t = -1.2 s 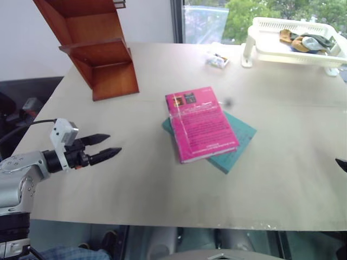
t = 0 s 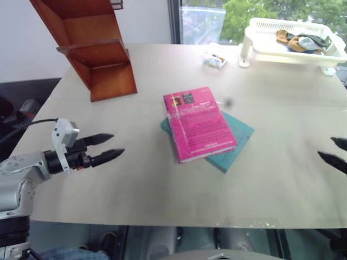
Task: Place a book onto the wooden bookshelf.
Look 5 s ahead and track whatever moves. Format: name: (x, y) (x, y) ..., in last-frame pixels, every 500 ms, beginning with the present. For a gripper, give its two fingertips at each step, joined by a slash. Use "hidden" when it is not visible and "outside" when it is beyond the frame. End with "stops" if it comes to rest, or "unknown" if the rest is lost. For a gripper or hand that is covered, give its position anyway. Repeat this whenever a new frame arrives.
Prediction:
pink book: (197, 123) (197, 123) (197, 123) (197, 123) (197, 123) (184, 125) (180, 126) (183, 125) (183, 125) (183, 125) (185, 120)
left gripper: (114, 135)/(125, 149) (122, 124)/(127, 145) (121, 123)/(125, 145) (119, 127)/(124, 148) (116, 125)/(122, 147) (115, 124)/(121, 145) (124, 123)/(129, 134) (142, 125)/(146, 126) (156, 131)/(160, 128) (163, 135)/(168, 131) (167, 132)/(172, 129)
right gripper: (330, 138)/(317, 151) (287, 122)/(276, 138) (244, 108)/(235, 127) (217, 102)/(208, 123) (225, 101)/(216, 119) (218, 104)/(210, 123) (229, 108)/(223, 128) (262, 123)/(260, 149) (286, 135)/(288, 168) (295, 134)/(298, 167) (298, 132)/(301, 166)

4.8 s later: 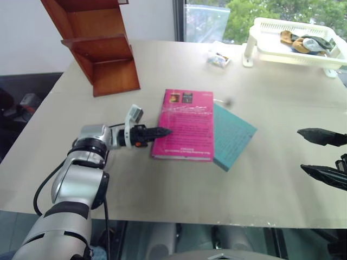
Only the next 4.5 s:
pink book: (183, 125) (188, 112) (202, 37) hidden (142, 3) (125, 14) (103, 21) (101, 26) (101, 29) (100, 30)
left gripper: (167, 135)/(172, 132) (168, 128)/(172, 125) (175, 55)/(182, 63) outside outside (109, 10)/(111, 24) (89, 14)/(92, 31) (97, 30)/(104, 50) (118, 70)/(130, 89) (129, 97)/(142, 112)
right gripper: (297, 132)/(300, 166) (299, 134)/(303, 167) (313, 122)/(316, 150) (318, 114)/(323, 141) (332, 97)/(346, 124) (331, 86)/(346, 114) (336, 80)/(346, 108) (338, 89)/(343, 115) (333, 106)/(335, 128) (327, 122)/(324, 142)

